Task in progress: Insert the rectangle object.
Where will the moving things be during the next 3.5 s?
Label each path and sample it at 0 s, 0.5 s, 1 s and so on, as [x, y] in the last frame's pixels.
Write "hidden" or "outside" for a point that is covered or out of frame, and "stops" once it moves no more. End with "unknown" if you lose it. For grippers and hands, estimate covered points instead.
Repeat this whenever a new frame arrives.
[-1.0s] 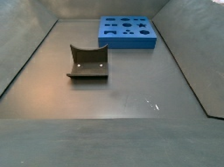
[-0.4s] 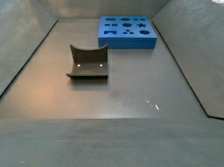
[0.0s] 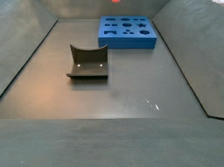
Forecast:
red rectangular peg: [116, 0] [114, 2] [115, 3] [116, 3] [115, 4] [112, 7] [111, 9] [112, 11]

